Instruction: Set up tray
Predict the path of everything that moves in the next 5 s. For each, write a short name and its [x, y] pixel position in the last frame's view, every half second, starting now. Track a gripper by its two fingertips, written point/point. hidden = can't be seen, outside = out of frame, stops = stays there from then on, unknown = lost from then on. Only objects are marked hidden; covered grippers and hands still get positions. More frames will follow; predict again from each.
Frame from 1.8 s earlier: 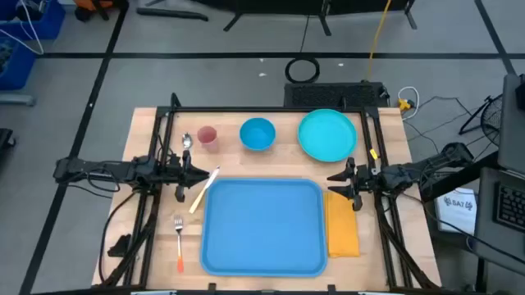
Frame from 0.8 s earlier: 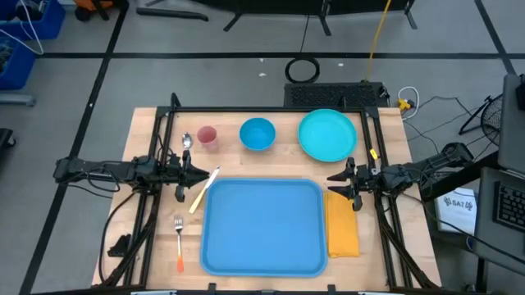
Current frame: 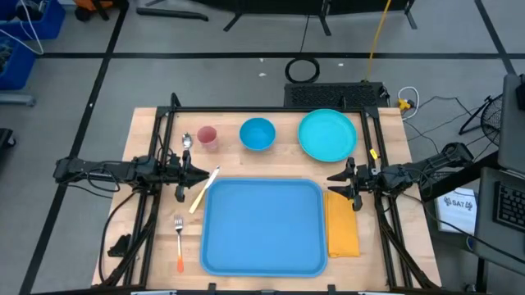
robot's left gripper: [210, 174]/[209, 177] [210, 174]/[209, 177] [210, 174]/[209, 177] [210, 174]/[209, 177] [210, 174]/[209, 177] [210, 174]/[209, 177] [206, 154]/[206, 156] [184, 134]/[187, 135] [187, 130]/[190, 131] [191, 130]/[198, 131] [195, 134]/[201, 135]

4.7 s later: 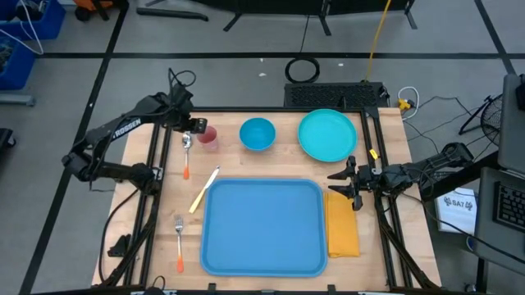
pink cup: [208, 138] [209, 139] [210, 140] [217, 166] [217, 185] stops
robot's left gripper: [192, 130]/[199, 131] [195, 135]/[201, 136] [198, 129]/[199, 129] [209, 160]/[209, 160] [211, 183]/[211, 183] [212, 183]/[212, 183] [212, 180]/[216, 183] [222, 145]/[226, 150] [213, 145]/[215, 149] [209, 145]/[211, 149] [209, 146]/[211, 150]
robot's right gripper: [328, 186]/[327, 178] [328, 186]/[327, 178] [328, 186]/[327, 178] [328, 186]/[327, 178] [328, 181]/[328, 173] [328, 181]/[328, 173] [328, 181]/[328, 173] [329, 181]/[328, 173] [333, 159]/[336, 153] [327, 148]/[332, 142] [305, 140]/[310, 136]

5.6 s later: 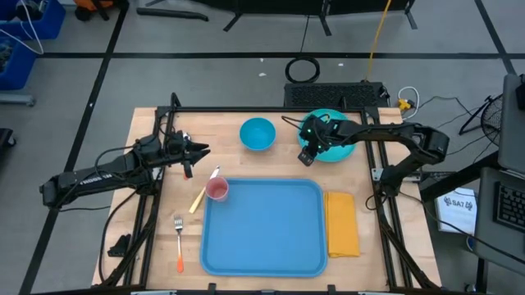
teal plate: [327, 135] [327, 135] [316, 134] [301, 144] [282, 195] [267, 229] [257, 234] [251, 237] [244, 236] stops
robot's right gripper: [302, 151]/[306, 146] [304, 155]/[309, 151] [307, 151]/[307, 151] [298, 158]/[298, 158] [290, 223]/[290, 223] [277, 260]/[277, 260] [267, 269]/[267, 269] [261, 264]/[261, 264] [254, 269]/[254, 269] [255, 271]/[252, 265] [259, 235]/[257, 225]

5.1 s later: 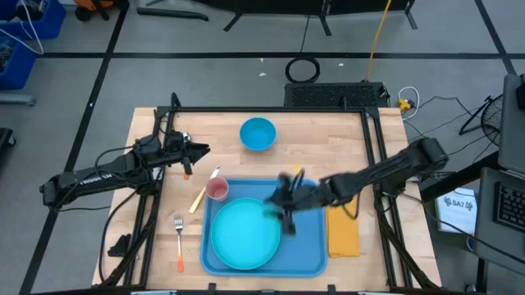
blue bowl: [258, 134] [258, 134] [258, 134] [258, 134] [258, 134] [257, 136] [252, 150] [238, 199] [238, 227] [241, 234] [242, 234]
robot's left gripper: [209, 146]/[211, 150] [217, 137]/[219, 139] [231, 122]/[234, 123] [241, 125]/[244, 127] [236, 129]/[240, 130] [239, 137]/[243, 138] [246, 135]/[246, 135] [232, 186]/[232, 186] [232, 217]/[232, 217] stops
robot's right gripper: [263, 210]/[263, 200] [314, 142]/[319, 135] [332, 144]/[337, 139] [340, 149]/[343, 142] stops

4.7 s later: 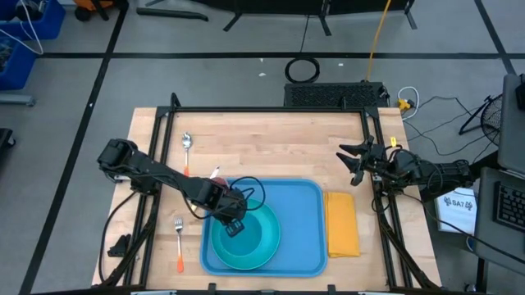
robot's left gripper: [232, 218]/[232, 218] [231, 219]/[233, 222] [241, 208]/[243, 213] [237, 182]/[239, 188] [238, 176]/[240, 182] [223, 174]/[224, 180] [214, 176]/[213, 182] stops
robot's right gripper: [339, 151]/[341, 145] [339, 151]/[341, 145] [339, 151]/[341, 145] [339, 162]/[342, 159] [343, 189]/[345, 188] [350, 198]/[350, 198] [352, 200]/[352, 200] [352, 204]/[356, 202] [342, 207]/[351, 205] [332, 208]/[335, 207] [330, 204]/[330, 204]

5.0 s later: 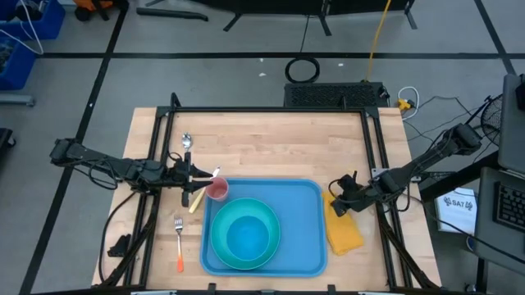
yellow napkin: [341, 222] [322, 227] [304, 236] [290, 260] [298, 244] [299, 237] [299, 232] [297, 231] [295, 230] stops
robot's right gripper: [330, 204]/[330, 204] [317, 209]/[317, 209] [309, 229]/[309, 229] [295, 251]/[295, 251] [300, 227]/[300, 227] [303, 215]/[303, 215] [299, 212]/[300, 211] [296, 217]/[300, 209] [291, 213]/[295, 205] [290, 206]/[293, 197] [290, 222]/[290, 222]

